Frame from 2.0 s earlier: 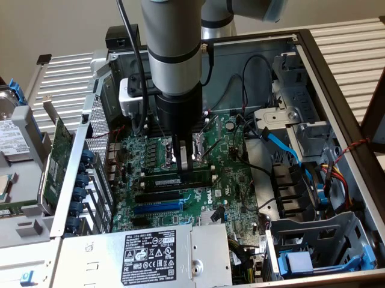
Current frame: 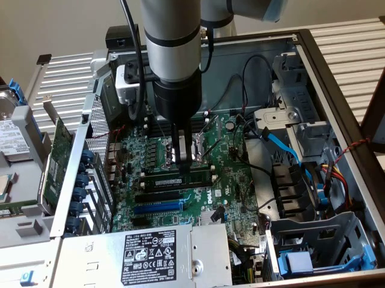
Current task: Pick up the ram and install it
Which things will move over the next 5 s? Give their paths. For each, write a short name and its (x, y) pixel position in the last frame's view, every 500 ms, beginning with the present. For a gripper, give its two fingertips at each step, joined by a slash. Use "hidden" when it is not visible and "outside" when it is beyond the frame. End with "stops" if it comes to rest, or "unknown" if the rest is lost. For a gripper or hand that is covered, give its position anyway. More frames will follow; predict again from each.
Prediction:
black robot gripper: (184, 173)/(183, 170) (183, 172)/(183, 169) (181, 171)/(180, 168) (179, 169)/(178, 166) (177, 168)/(177, 165) (177, 169)/(176, 166) (177, 170)/(176, 167) (177, 170)/(176, 167) stops

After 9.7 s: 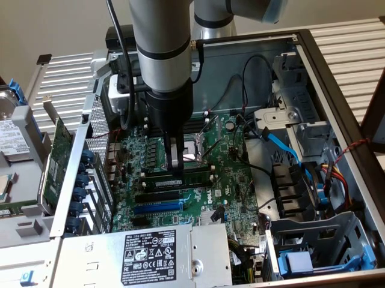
black robot gripper: (177, 176)/(177, 173) (177, 175)/(177, 172) (177, 171)/(176, 168) (176, 168)/(176, 165) stops

